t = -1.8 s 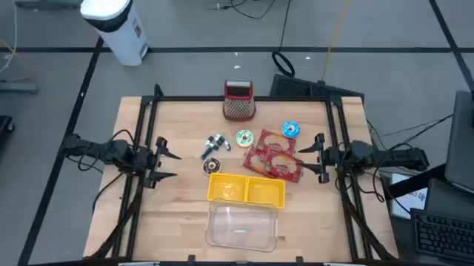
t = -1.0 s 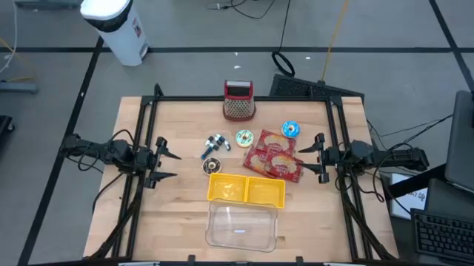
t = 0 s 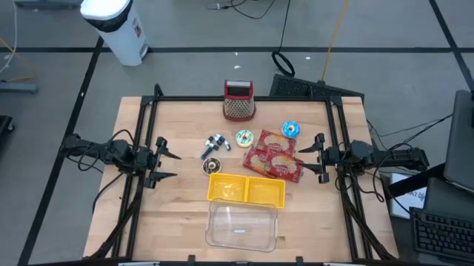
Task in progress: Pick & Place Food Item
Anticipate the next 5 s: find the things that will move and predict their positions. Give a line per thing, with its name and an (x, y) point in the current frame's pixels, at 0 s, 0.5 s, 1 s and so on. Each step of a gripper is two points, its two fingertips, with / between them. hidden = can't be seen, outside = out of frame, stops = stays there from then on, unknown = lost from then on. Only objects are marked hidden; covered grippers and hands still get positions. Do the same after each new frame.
blue and orange spool: (290, 129) (290, 129) (290, 129) (290, 129) (290, 129) (290, 129) (288, 129) (286, 129) (283, 127) (268, 133) (257, 137)
robot's left gripper: (182, 160)/(178, 175) (182, 160)/(178, 175) (182, 160)/(178, 175) (182, 160)/(178, 175) (182, 160)/(178, 175) (182, 160)/(178, 175) (182, 160)/(178, 175) (182, 160)/(178, 175) (182, 160)/(178, 175) (178, 156)/(173, 171) (187, 145)/(186, 154)
robot's right gripper: (297, 165)/(297, 154) (297, 165)/(297, 154) (297, 165)/(297, 154) (304, 159)/(301, 149) (308, 137)/(308, 130) (293, 127)/(303, 123) (293, 127)/(304, 125) (289, 129)/(298, 127) (283, 123)/(284, 122) (268, 127)/(268, 126) (256, 138)/(256, 137)

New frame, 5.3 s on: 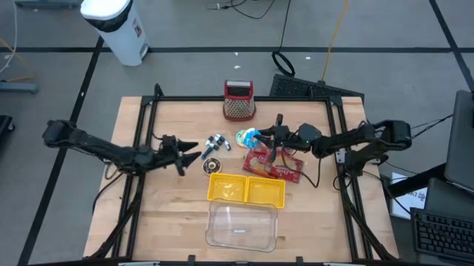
blue and orange spool: (251, 138) (249, 143) (250, 143) (249, 141) (245, 146) (230, 163) (220, 177) (218, 181) (218, 183) (219, 185) (222, 189)
robot's left gripper: (200, 144)/(203, 153) (231, 134)/(237, 146) (245, 134)/(252, 145) (244, 135)/(251, 147) (246, 140)/(248, 145) (226, 160)/(227, 161) (218, 177)/(218, 177) (217, 182)/(218, 182) (214, 183)/(218, 184) (209, 180)/(218, 184) (209, 177)/(218, 181)
robot's right gripper: (252, 134)/(253, 132) (250, 139)/(251, 137) (250, 140)/(251, 138) (251, 139)/(252, 137) (250, 144)/(251, 142) (257, 147)/(259, 134) (262, 150)/(264, 136) stops

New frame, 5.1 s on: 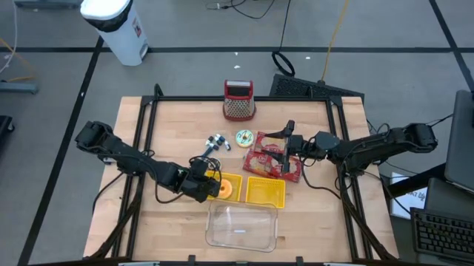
black and white spool: (212, 166) hidden hidden hidden hidden (217, 172) (218, 180) stops
robot's left gripper: (209, 177)/(218, 181) (201, 163)/(210, 167) (200, 160)/(210, 163) (205, 160)/(211, 163) (208, 156)/(209, 156) (218, 166)/(218, 167) (213, 176)/(213, 176) (213, 174)/(213, 175) (215, 178)/(216, 179) stops

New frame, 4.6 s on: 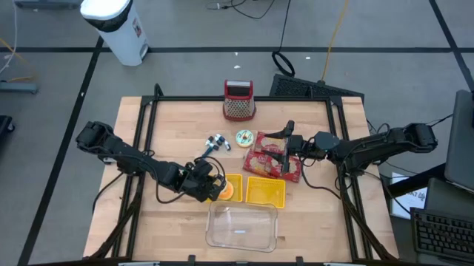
robot's left gripper: (215, 178)/(215, 178) (215, 178)/(215, 179) (215, 179)/(215, 179) (215, 179)/(215, 179) (213, 177)/(214, 178) (213, 182)/(213, 182) (211, 184)/(214, 186) (210, 181)/(218, 187) (207, 163)/(215, 171) (210, 167)/(216, 178) (217, 161)/(220, 170)
robot's right gripper: (262, 149)/(264, 136) (262, 150)/(264, 136) (262, 150)/(264, 136) (262, 150)/(264, 136) (262, 150)/(264, 136) (262, 150)/(264, 136) (262, 150)/(264, 136) (262, 150)/(264, 136) (261, 150)/(263, 137) (247, 140)/(253, 132) (245, 136)/(252, 129)

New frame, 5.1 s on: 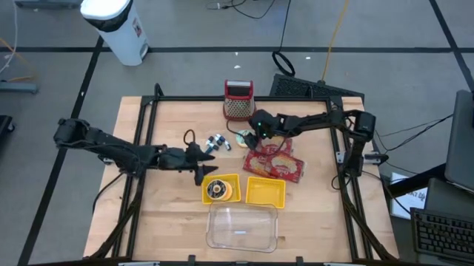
green and white spool: (244, 138) (243, 139) (241, 140) (237, 145) (232, 151) (227, 157) (228, 165) (228, 174) (229, 182) (230, 187) (230, 188)
robot's left gripper: (215, 159)/(218, 168) (217, 154)/(220, 163) (217, 153)/(220, 161) (216, 147)/(220, 152) (221, 150)/(225, 155) (224, 148)/(228, 153) (227, 159)/(227, 159) (225, 175)/(225, 175) (228, 179)/(228, 179) (229, 182)/(230, 182) (229, 182)/(230, 183)
robot's right gripper: (246, 136)/(253, 129) (247, 139)/(253, 132) (243, 138)/(244, 135) (235, 139)/(236, 138) (230, 146)/(230, 145) (230, 153)/(230, 153) (230, 155)/(231, 151) (250, 151)/(251, 144) (258, 146)/(258, 140) stops

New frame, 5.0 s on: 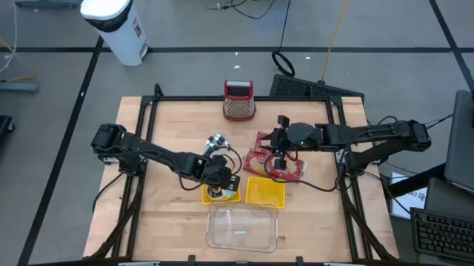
red snack packets: (273, 159) (273, 159) (273, 159) (273, 159) (273, 159) (273, 159) (273, 159) (273, 159) (271, 158) (270, 158) (266, 151)
robot's left gripper: (229, 182)/(230, 183) (226, 181)/(233, 182) (227, 180)/(236, 182) (224, 181)/(232, 184) (227, 180)/(234, 184) (208, 160)/(215, 165) (198, 146)/(205, 151) (208, 148)/(211, 155) (209, 148)/(211, 155) (209, 146)/(212, 153) (214, 143)/(216, 149)
robot's right gripper: (261, 146)/(262, 139) (262, 146)/(263, 140) (262, 146)/(263, 140) (262, 146)/(263, 140) (262, 146)/(263, 140) (265, 147)/(266, 142) (275, 149)/(277, 144) (286, 161)/(289, 153) (289, 168)/(292, 161) (290, 166)/(291, 165) (280, 146)/(280, 146)

